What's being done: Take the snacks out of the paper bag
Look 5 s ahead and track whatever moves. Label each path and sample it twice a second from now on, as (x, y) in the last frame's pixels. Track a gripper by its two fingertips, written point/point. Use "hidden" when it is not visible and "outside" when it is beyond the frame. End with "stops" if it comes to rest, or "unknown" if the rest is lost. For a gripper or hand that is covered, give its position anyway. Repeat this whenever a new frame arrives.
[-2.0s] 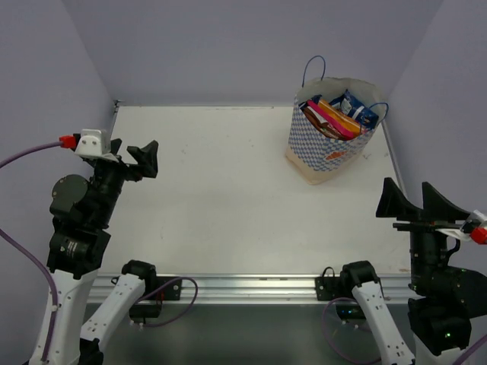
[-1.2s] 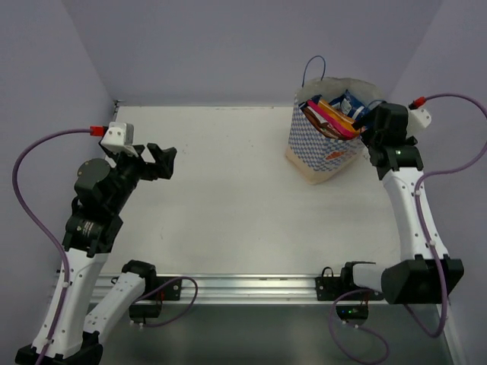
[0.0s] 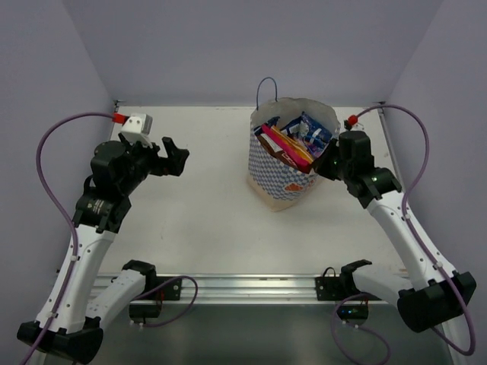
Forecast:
blue checkered paper bag: (291, 154) (305, 163) (307, 165) (307, 165) (307, 165) (308, 165) (304, 164) (300, 166) (297, 169) stops
purple candy packet: (302, 148) (313, 153) (316, 154) (316, 154) (316, 154) (316, 154) (308, 152) (294, 153) stops
blue Doritos bag: (314, 134) (315, 139) (315, 140) (315, 140) (315, 140) (315, 140) (303, 139) (278, 146) (275, 146) (277, 148) hidden
small blue and white snack bag: (291, 130) (288, 142) (288, 144) (288, 144) (288, 144) (288, 144) (281, 150) (272, 171) (269, 179) (272, 181) (273, 182)
orange chip bag: (292, 148) (309, 158) (313, 160) (313, 160) (313, 160) (313, 160) (309, 159) (302, 164) (301, 168) (302, 171) (304, 172)
pink-red REAL crisps bag: (285, 151) (304, 163) (307, 166) (307, 166) (307, 166) (308, 166) (306, 166) (305, 174) (304, 178) (305, 181) (307, 182)
dark blue salt and vinegar crisps bag: (266, 130) (272, 150) (273, 154) (273, 154) (273, 154) (273, 154) (273, 165) (279, 193) (279, 203) stops
brown snack bag: (279, 154) (302, 172) (307, 176) (307, 176) (307, 176) (308, 176) (309, 174) (318, 178) (320, 185) stops
robot's left gripper: (160, 147)/(188, 151) (163, 149)/(190, 154) (163, 149)/(190, 154) (163, 151)/(190, 157) (163, 153)/(190, 158) (165, 153)/(192, 158) (172, 144)/(197, 150) (224, 143)/(246, 159) (271, 153)/(291, 167) (276, 161)/(292, 168) (286, 169)/(286, 169)
robot's right gripper: (314, 163)/(314, 163) (348, 150)/(357, 155) (355, 139)/(381, 152) (339, 145)/(369, 153) (344, 152)/(369, 162) (354, 154)/(361, 157) (346, 131)/(347, 131) (319, 120)/(319, 120) (318, 123)/(318, 123) (320, 125)/(320, 125) (323, 127)/(323, 127)

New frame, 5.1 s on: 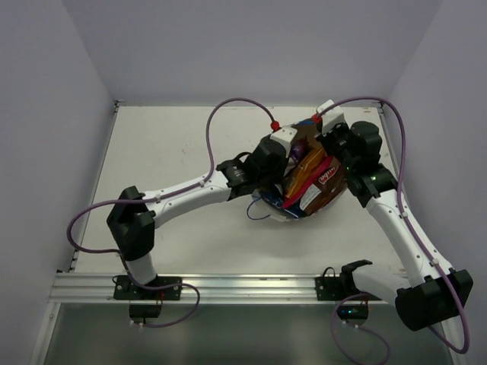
purple candy packet: (296, 154) (256, 120) hidden hidden (156, 152) (156, 152) (156, 152) (156, 152) (156, 152) (156, 152) (150, 153)
small blue and white snack bag: (273, 182) (272, 175) (272, 174) (273, 173) (273, 174) (272, 175) (271, 177) (272, 177) (273, 176) (273, 172) (273, 170)
dark blue salt and vinegar crisps bag: (282, 205) (278, 199) (278, 198) (279, 197) (279, 198) (278, 201) (277, 200) (280, 200) (282, 200) (280, 196) (279, 195)
robot's left gripper: (284, 168)/(284, 168) (221, 127)/(221, 127) (155, 143)/(155, 143) (150, 151)/(168, 150) (223, 128)/(250, 140) (279, 153)/(296, 170) (274, 145)/(293, 159) (280, 148)/(280, 148) (275, 141)/(275, 141) (185, 115)/(185, 115) (186, 136)/(186, 136)
robot's right gripper: (324, 127)/(324, 126) (332, 125)/(332, 125) (332, 125)/(333, 125) (332, 128)/(333, 127) (330, 128)/(330, 128) (330, 128)/(330, 128) (329, 129)/(329, 129) (328, 132)/(329, 132) (331, 130)/(331, 130) stops

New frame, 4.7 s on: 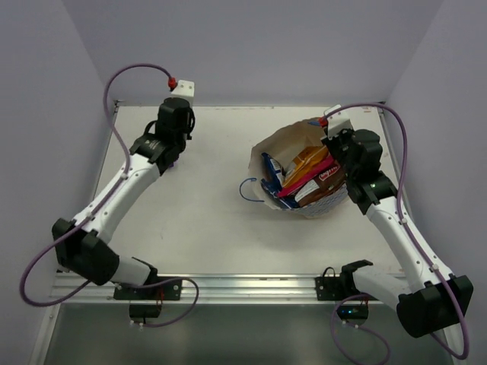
purple candy packet: (156, 152) (146, 154) (142, 154) (142, 154) (142, 154) (142, 154) (142, 154) (142, 154) (142, 154) hidden (142, 154)
small blue and white snack bag: (273, 170) (273, 170) (272, 171) (272, 172) (270, 170) (271, 162) (265, 141) (219, 136) (234, 145) (249, 143) hidden
robot's left gripper: (178, 122)/(178, 122) (190, 135)/(198, 136) (222, 120)/(250, 125) (262, 158)/(286, 160) (257, 166)/(275, 164) (272, 163)/(272, 163) (266, 131)/(266, 131) (201, 109)/(201, 109) (229, 154)/(232, 155) (222, 115)/(249, 119) (271, 145)/(287, 166)

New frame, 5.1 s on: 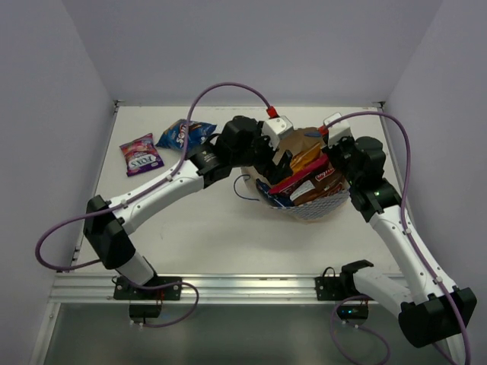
orange chip bag: (301, 164) (299, 165) (294, 161) (261, 164) (188, 193) (162, 209) (164, 217) stops
pink-red REAL crisps bag: (299, 175) (299, 176) (300, 176) (301, 177) (301, 176) (301, 175) (301, 177) (301, 177) (299, 176) (292, 166) (252, 98)
dark blue salt and vinegar crisps bag: (275, 194) (275, 194) (275, 196) (276, 199) (277, 197) (277, 197) (276, 200) (276, 200) (277, 201) (282, 206) (283, 198)
brown snack bag: (316, 186) (316, 186) (317, 187) (318, 190) (318, 188) (318, 187) (318, 190) (318, 190) (319, 192) (323, 196) (324, 195)
robot's left gripper: (276, 153)/(292, 173) (287, 154)/(299, 166) (296, 162)/(296, 162) (261, 120)/(261, 120) (156, 133)/(156, 133) (154, 180)/(154, 180) (174, 142)/(203, 143) (266, 149)/(286, 169) (293, 166)/(305, 179) (293, 162)/(293, 162) (213, 86)/(213, 86)
robot's right gripper: (330, 138)/(330, 138) (329, 139)/(330, 138) (330, 139)/(330, 138) (335, 137)/(335, 137) (336, 138)/(336, 137) (335, 138)/(335, 137) (335, 138)/(335, 138) (333, 138)/(334, 138) (334, 139)/(334, 139) (336, 138)/(336, 138) (340, 138)/(340, 138)

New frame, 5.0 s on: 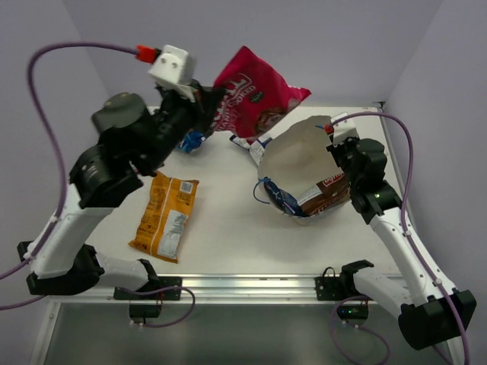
blue checkered paper bag: (305, 170) (305, 170) (306, 169) (307, 168) (305, 166) (304, 163) (304, 164) (305, 166) (306, 166) (308, 164) (309, 161)
pink-red REAL crisps bag: (256, 94) (194, 147) (229, 174) (204, 167) stops
dark blue salt and vinegar crisps bag: (283, 198) (283, 198) (283, 199) (285, 197) (283, 195) (285, 192) (284, 191) (281, 191) (281, 190) (279, 170) (267, 119)
brown snack bag: (324, 195) (324, 195) (325, 197) (326, 195) (323, 193) (323, 189) (321, 188) (318, 186) (318, 185) (321, 185) (324, 187)
robot's left gripper: (223, 89)/(223, 89) (196, 122)/(196, 122) (222, 162)/(222, 162) (196, 144)/(208, 146) (214, 117)/(241, 127) (274, 154)/(298, 167) (272, 174)/(298, 176) (264, 182)/(290, 182) (264, 187)/(287, 186) (277, 178)/(277, 178) (274, 113)/(274, 113)

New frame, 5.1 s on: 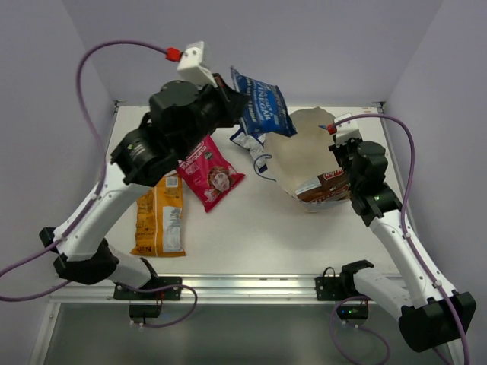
dark blue salt and vinegar crisps bag: (263, 105) (133, 123) (99, 189) (119, 188) (124, 188) stops
robot's left gripper: (245, 95)/(245, 95) (115, 114)/(115, 114) (96, 183)/(96, 183) (105, 181)/(129, 171) (154, 127)/(183, 121) (286, 166)/(305, 188) (308, 169)/(325, 194) (254, 132)/(283, 154) (299, 143)/(319, 173) (314, 172)/(328, 199) (317, 186)/(317, 186)

